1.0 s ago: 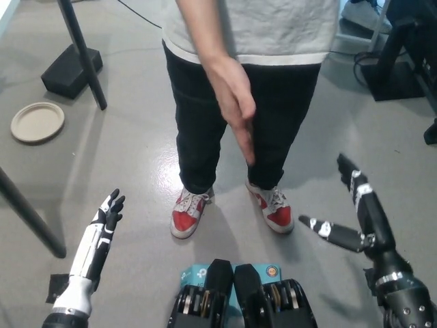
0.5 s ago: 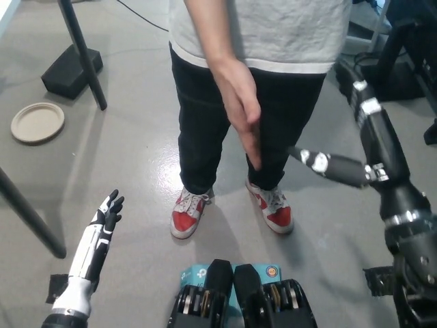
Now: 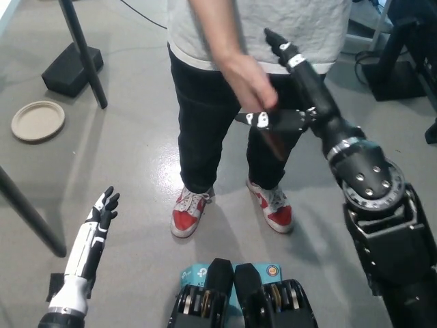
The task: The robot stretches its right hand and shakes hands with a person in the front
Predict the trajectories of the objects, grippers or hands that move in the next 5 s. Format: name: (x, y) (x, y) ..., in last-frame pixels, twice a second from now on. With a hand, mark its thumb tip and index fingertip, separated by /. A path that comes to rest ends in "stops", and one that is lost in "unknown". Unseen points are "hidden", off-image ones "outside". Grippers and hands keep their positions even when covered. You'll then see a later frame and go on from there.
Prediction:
left robot hand: (116, 203)/(111, 187) (115, 196)/(110, 181) (115, 192)/(110, 176) (114, 191)/(109, 175) (114, 192)/(109, 176) (115, 190)/(110, 174) (114, 187)/(110, 171) (115, 185)/(110, 169) (115, 189)/(110, 173) (116, 187)/(111, 171) (115, 185)/(111, 169)
right robot hand: (236, 118)/(266, 29) (223, 115)/(248, 39) (214, 95)/(236, 32) (224, 56)/(240, 5) (230, 45)/(267, 0) (226, 84)/(232, 31) (225, 99)/(239, 68) (195, 67)/(206, 7) (204, 57)/(220, 3) (213, 80)/(222, 23) (223, 110)/(235, 53)
human hand: (271, 105)/(283, 159) (317, 82)/(294, 129) (299, 76)/(281, 123) (308, 66)/(283, 107) (337, 70)/(304, 103) (307, 83)/(290, 130) (283, 87)/(276, 130) (287, 66)/(270, 104) (315, 72)/(287, 108) (299, 74)/(281, 118) (280, 79)/(270, 126)

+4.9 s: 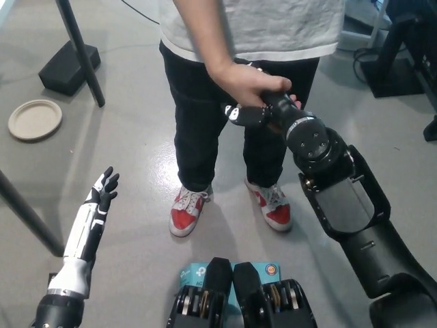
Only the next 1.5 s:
left robot hand: (115, 184)/(111, 167) (115, 189)/(111, 174) (115, 208)/(111, 193) (120, 219)/(115, 203)
right robot hand: (225, 108)/(236, 59) (216, 119)/(232, 28) (276, 140)/(307, 43) (313, 225)/(350, 163)
human hand: (290, 85)/(280, 130) (241, 55)/(232, 113) (182, 74)/(189, 126) (150, 65)/(145, 83)

